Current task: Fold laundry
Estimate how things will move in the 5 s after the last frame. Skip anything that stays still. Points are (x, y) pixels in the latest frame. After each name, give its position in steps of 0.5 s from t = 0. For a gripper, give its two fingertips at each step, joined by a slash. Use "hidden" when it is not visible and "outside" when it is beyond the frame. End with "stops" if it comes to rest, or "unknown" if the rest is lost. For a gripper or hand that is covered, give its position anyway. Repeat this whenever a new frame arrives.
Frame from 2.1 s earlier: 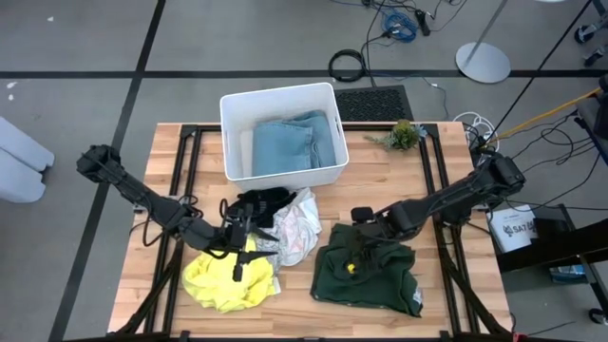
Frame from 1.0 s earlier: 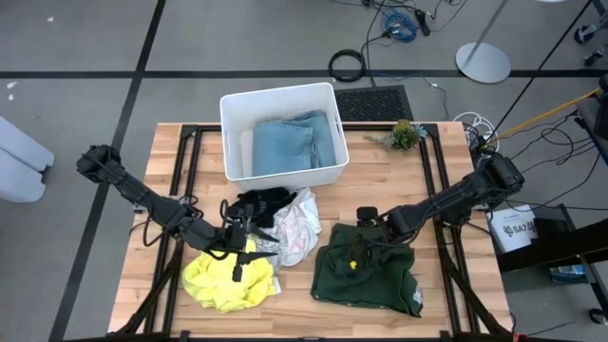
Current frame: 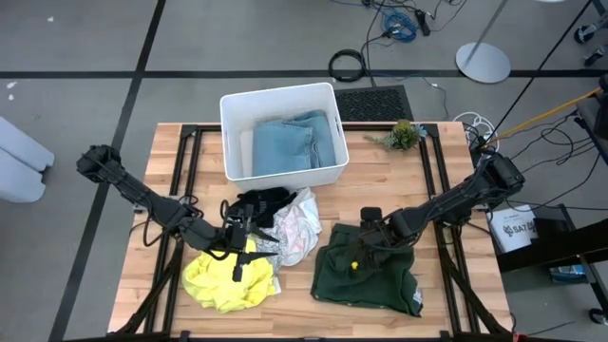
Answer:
dark green shirt: (366, 271) (365, 270) (365, 269) (364, 270) (358, 266) (347, 246) (343, 229) (341, 237) (340, 252) (338, 266) (339, 268)
robot's right gripper: (360, 249)/(359, 236) (352, 247)/(352, 234) (359, 243)/(360, 231) (357, 242)/(357, 241) (339, 237)/(339, 237) (336, 223)/(336, 223) (342, 206)/(342, 206) (348, 203)/(348, 203) (345, 247)/(345, 247) (356, 290)/(356, 290) (320, 252)/(320, 252)

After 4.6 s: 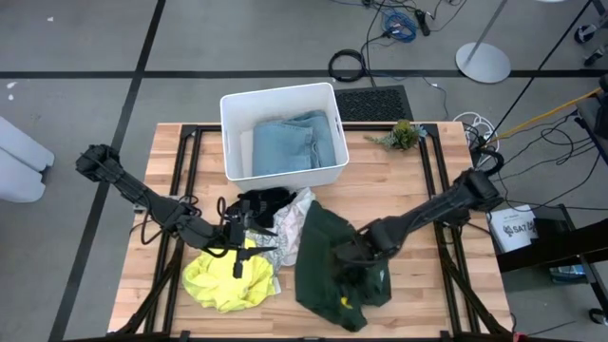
dark green shirt: (338, 269) (339, 268) (339, 268) (337, 266) (337, 266) (324, 246) (337, 242) (358, 243) stops
robot's left gripper: (279, 236)/(278, 248) (279, 236)/(278, 248) (278, 236)/(277, 248) (278, 235)/(277, 248) (278, 236)/(277, 248) (278, 236)/(277, 248) (278, 236)/(277, 248) (278, 236)/(277, 248) (278, 235)/(277, 247) (293, 243)/(291, 255) (347, 284)/(343, 295)
robot's right gripper: (345, 281)/(345, 281) (319, 247)/(319, 246) (318, 230)/(313, 220) (311, 237)/(304, 223) (317, 236)/(315, 231) (331, 231)/(331, 230) (367, 213)/(367, 213) (375, 229)/(374, 226) (365, 252)/(362, 238) (409, 287)/(409, 273) (408, 277)/(409, 262)

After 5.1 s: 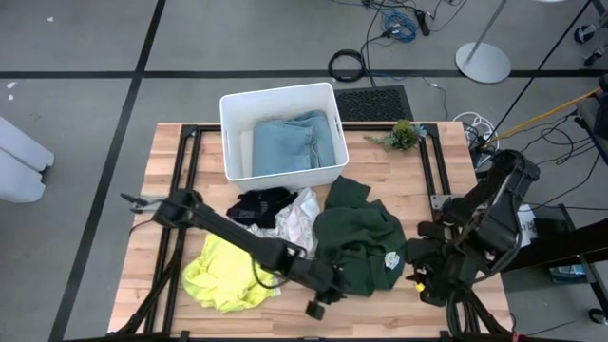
dark green shirt: (358, 239) (358, 239) (358, 239) (356, 239) (353, 238) (349, 238) (346, 237) (345, 241) (345, 251) (345, 267) (345, 270)
robot's left gripper: (350, 285)/(346, 297) (368, 297)/(362, 307) (356, 274)/(352, 281) (359, 278)/(359, 278) (340, 242)/(340, 242) (298, 236)/(298, 237) (282, 231)/(282, 232) (277, 228)/(277, 229) stops
robot's right gripper: (408, 277)/(408, 262) (407, 275)/(407, 260) (407, 275)/(407, 260) (403, 268)/(403, 253) (396, 259)/(396, 244) (381, 274)/(381, 260) (360, 254)/(362, 241) (351, 266)/(352, 254) (353, 308)/(352, 305) (354, 308)/(351, 299) (354, 284)/(350, 272)

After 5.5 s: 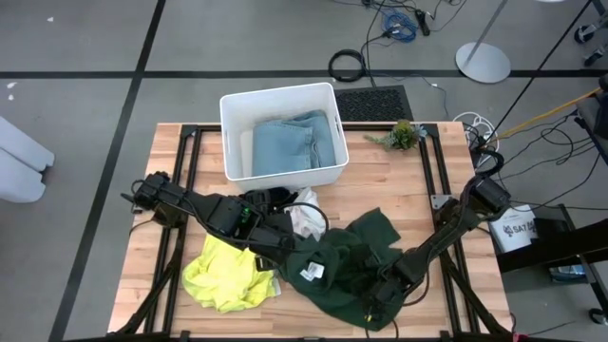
robot's left gripper: (278, 228)/(278, 229) (278, 228)/(278, 229) (278, 228)/(278, 229) (280, 236)/(280, 237) (278, 242)/(278, 243) (278, 244)/(278, 245) (280, 244)/(280, 245) stops
robot's right gripper: (354, 281)/(350, 271) (350, 268)/(348, 260) (351, 256)/(351, 255) (379, 246)/(379, 246) (386, 267)/(386, 267) (371, 289)/(371, 288) (361, 313)/(359, 294) (364, 301)/(361, 283) (376, 274)/(375, 260) (381, 252)/(381, 250) (376, 246)/(376, 246)

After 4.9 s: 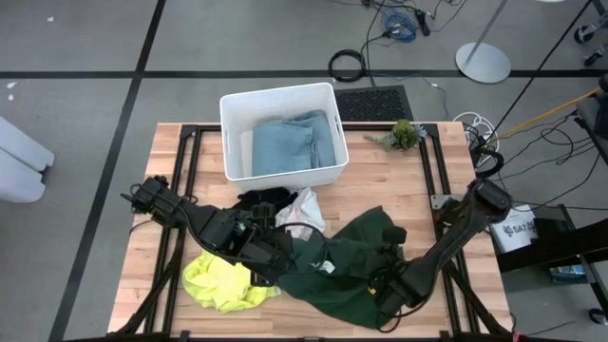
dark green shirt: (348, 271) (353, 270) (351, 190) (365, 162) (349, 235) (344, 270) (342, 267) (343, 260) stops
robot's left gripper: (281, 242)/(281, 244) (310, 257)/(310, 258) (309, 135)/(309, 137) (308, 138)/(308, 139) (286, 252)/(285, 253) (270, 319)/(269, 320) (295, 243)/(295, 244) (298, 208)/(298, 209) (301, 196)/(301, 207) (362, 268)/(358, 281) (377, 292)/(373, 304)
robot's right gripper: (376, 248)/(376, 248) (380, 221)/(380, 221) (430, 112)/(430, 112) (440, 113)/(440, 113) (425, 260)/(425, 260) (439, 336)/(439, 336) (409, 260)/(409, 260) (413, 237)/(413, 237) (403, 233)/(407, 228) (401, 238)/(410, 231) (405, 248)/(416, 241)

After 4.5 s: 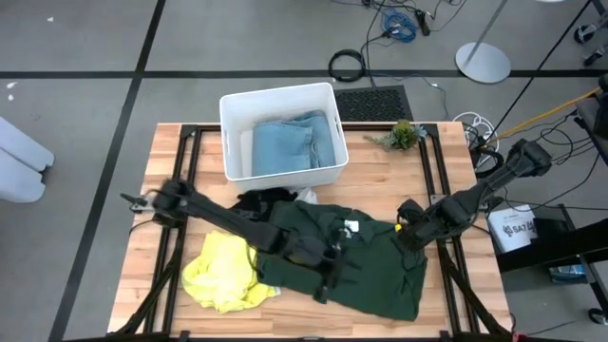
dark green shirt: (343, 260) (343, 260) (343, 260) (343, 260) (343, 259) (343, 259) (344, 258) (351, 261) (355, 262) (357, 262) (368, 259)
robot's left gripper: (362, 268)/(358, 281) (377, 292)/(373, 304) (367, 301)/(363, 312) (357, 302)/(354, 309) (365, 310)/(365, 310) (375, 310)/(374, 313) (355, 275)/(351, 288) (362, 262)/(359, 275) (368, 271)/(364, 283) (363, 255)/(359, 268) (388, 246)/(386, 259)
robot's right gripper: (401, 238)/(410, 231) (405, 248)/(416, 241) (411, 259)/(423, 256) (403, 267)/(412, 264) (399, 254)/(399, 254) (411, 246)/(411, 246) (416, 252)/(416, 252) (410, 254)/(410, 254) (411, 251)/(411, 251) (403, 256)/(403, 256) (396, 253)/(396, 253)

